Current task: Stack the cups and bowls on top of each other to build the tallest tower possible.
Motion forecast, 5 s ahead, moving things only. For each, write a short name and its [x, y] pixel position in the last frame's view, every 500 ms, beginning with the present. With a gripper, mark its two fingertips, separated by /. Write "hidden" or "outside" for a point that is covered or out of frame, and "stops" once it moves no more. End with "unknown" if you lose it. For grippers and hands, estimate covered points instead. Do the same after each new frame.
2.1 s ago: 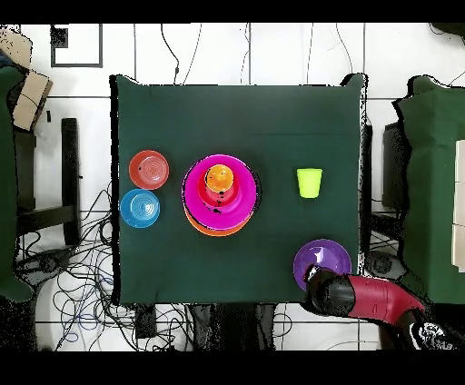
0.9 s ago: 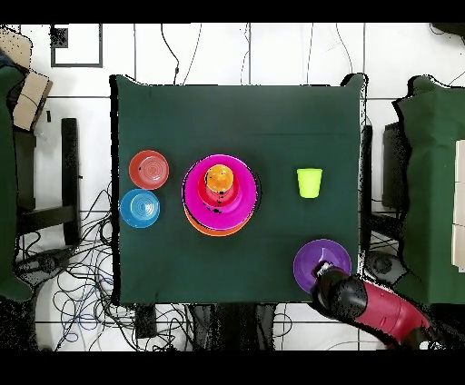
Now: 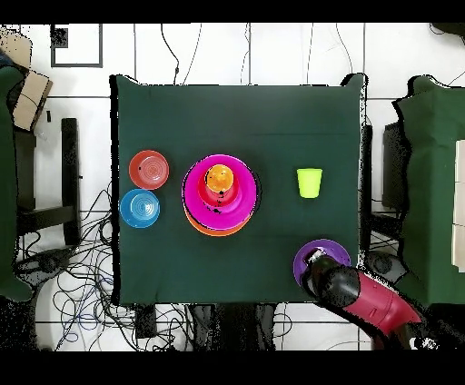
gripper: [314, 255]/[323, 266] [302, 259]/[311, 269] [298, 259]/[307, 269] [302, 262]/[309, 272] [300, 257]/[308, 267] [289, 250]/[298, 261] [289, 248]/[297, 259] [295, 252]/[302, 263] [293, 251]/[300, 262] [291, 250]/[299, 261] [289, 245]/[297, 255]

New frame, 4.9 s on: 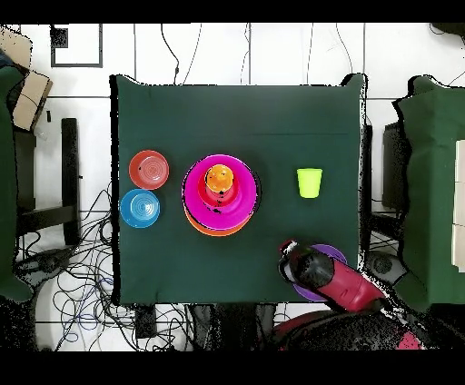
purple bowl: [319, 272] [317, 271] [317, 271] [317, 271] [317, 271] [316, 274] [315, 275] [315, 272] [313, 257] [302, 249] [298, 248]
gripper: [291, 250]/[298, 260] [289, 244]/[297, 254] [294, 245]/[302, 256] [295, 248]/[303, 259] [291, 251]/[299, 262] [294, 256]/[295, 258] [297, 257]/[297, 257] [300, 251]/[300, 251] [300, 236]/[300, 236] [287, 230]/[287, 230] [281, 228]/[281, 228]

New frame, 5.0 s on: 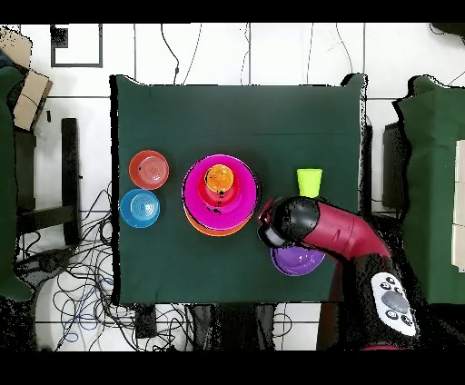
purple bowl: [298, 248] [302, 248] [303, 230] [286, 211] [266, 199] [253, 197] [238, 191] [235, 190] [235, 186] [236, 184] hidden
gripper: [281, 228]/[281, 228] [282, 226]/[282, 226] [284, 210]/[284, 210] [263, 191]/[263, 191] [243, 178]/[243, 178] [230, 170]/[230, 170] [220, 169]/[220, 169] [217, 168]/[217, 168] [216, 160]/[218, 162] [214, 146]/[224, 157] [215, 143]/[225, 155]

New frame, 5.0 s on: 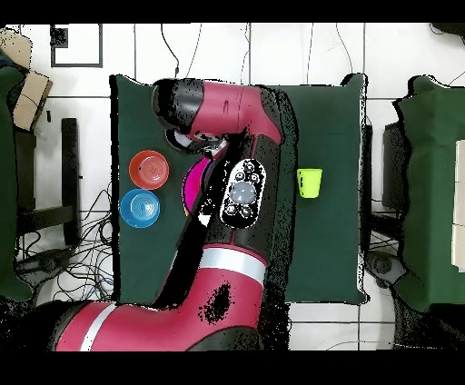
purple bowl: hidden hidden hidden hidden hidden [236, 184] [236, 184] [236, 184] [236, 184] [238, 186] [242, 192]
gripper: [215, 143]/[225, 155] [208, 143]/[218, 155] [204, 138]/[214, 152] [199, 137]/[210, 150] [200, 136]/[210, 149] [192, 126]/[200, 139] [186, 115]/[193, 128] [186, 114]/[193, 127] [179, 124]/[187, 137] [176, 136]/[183, 148] [200, 157]/[206, 170]

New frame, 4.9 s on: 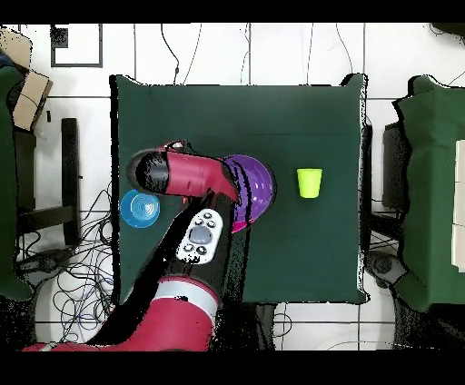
purple bowl: [240, 189] [249, 203] [250, 209] [244, 208] stops
magenta bowl: [225, 195] [231, 202] [232, 205] [227, 204] stops
gripper: [190, 149]/[197, 162] [207, 172]/[213, 185] [197, 183]/[203, 195] [185, 185]/[192, 198] [168, 183]/[175, 196] [159, 163]/[167, 175] [146, 178]/[154, 190] [146, 191]/[155, 204] [173, 173]/[181, 186] [178, 176]/[186, 188] [177, 181]/[185, 192]

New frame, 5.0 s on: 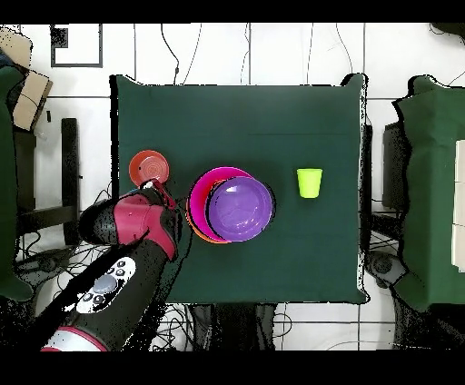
gripper: [176, 182]/[184, 193] [178, 183]/[186, 195] [177, 179]/[185, 191] [185, 177]/[197, 186] [188, 167]/[200, 176] [198, 165]/[211, 176] [292, 133]/[308, 145] [337, 145]/[352, 153] [292, 138]/[308, 142] [267, 134]/[283, 137] [261, 141]/[277, 143]

